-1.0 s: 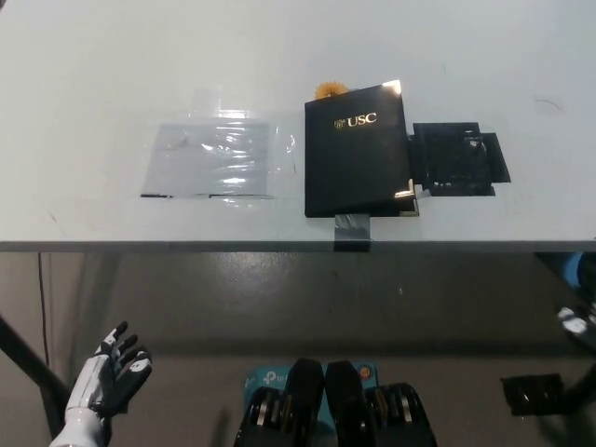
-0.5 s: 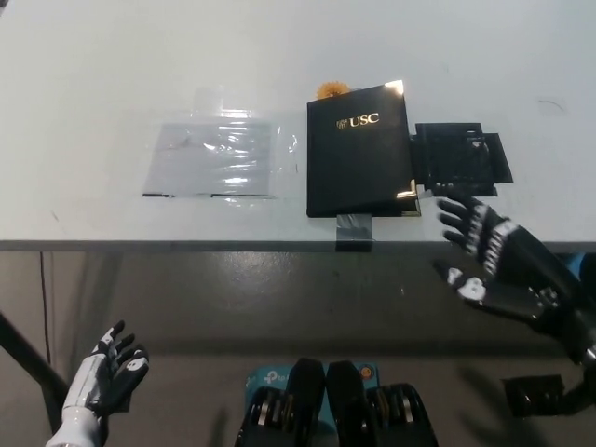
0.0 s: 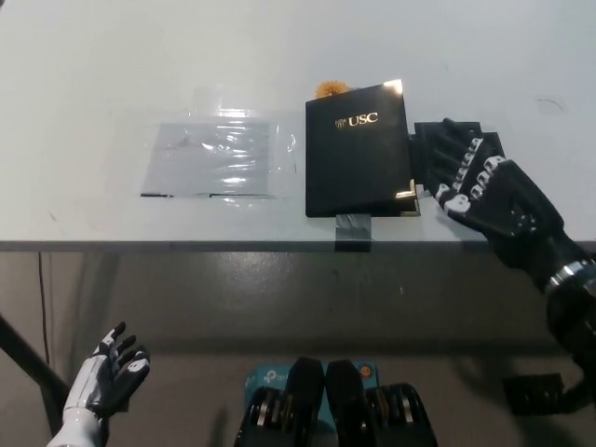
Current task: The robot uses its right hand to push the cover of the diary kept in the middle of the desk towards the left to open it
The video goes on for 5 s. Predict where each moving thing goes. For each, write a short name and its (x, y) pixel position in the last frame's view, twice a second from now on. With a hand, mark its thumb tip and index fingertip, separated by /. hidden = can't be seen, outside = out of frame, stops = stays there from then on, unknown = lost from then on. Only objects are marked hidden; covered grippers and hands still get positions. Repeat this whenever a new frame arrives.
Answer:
black USC diary: (359, 153) (359, 153) (359, 153) (359, 152) (359, 152) (359, 152) (351, 153) (348, 152) (343, 150) (333, 148) (325, 149)
left robot hand: (143, 353)/(123, 323) (145, 353)/(126, 324) (148, 355)/(129, 326) (152, 356)/(132, 327) (154, 356)/(135, 327) (158, 357)/(138, 327) (165, 365)/(146, 336) (168, 367)/(150, 337) (171, 369)/(153, 340) (176, 371)/(159, 339) (179, 369)/(163, 338)
right robot hand: (429, 183)/(429, 161) (429, 150)/(421, 172) (433, 146)/(419, 176) (448, 139)/(429, 178) (442, 148)/(422, 182) (436, 153)/(416, 183) (427, 157)/(403, 186) (388, 160)/(376, 185) (365, 160)/(364, 176) (341, 154)/(355, 164) (227, 133)/(261, 139)

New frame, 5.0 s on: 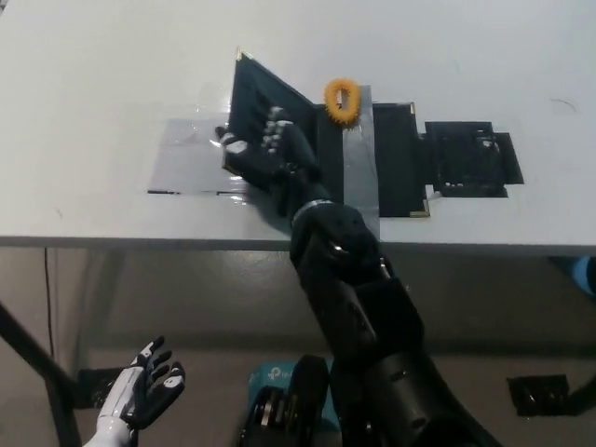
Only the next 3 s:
black USC diary: (324, 149) (311, 150) (298, 155) (309, 151) (310, 152) (309, 152) (303, 154)
left robot hand: (179, 369)/(163, 338) (194, 368)/(178, 336) (201, 362)/(186, 330) (192, 368)/(177, 337) (186, 377)/(171, 347) (178, 378)/(163, 348) (162, 372)/(143, 345)
right robot hand: (219, 131)/(254, 137) (244, 178)/(277, 144) (251, 209)/(278, 155) (248, 182)/(283, 135) (327, 127)/(359, 102) (423, 145)/(457, 114) outside

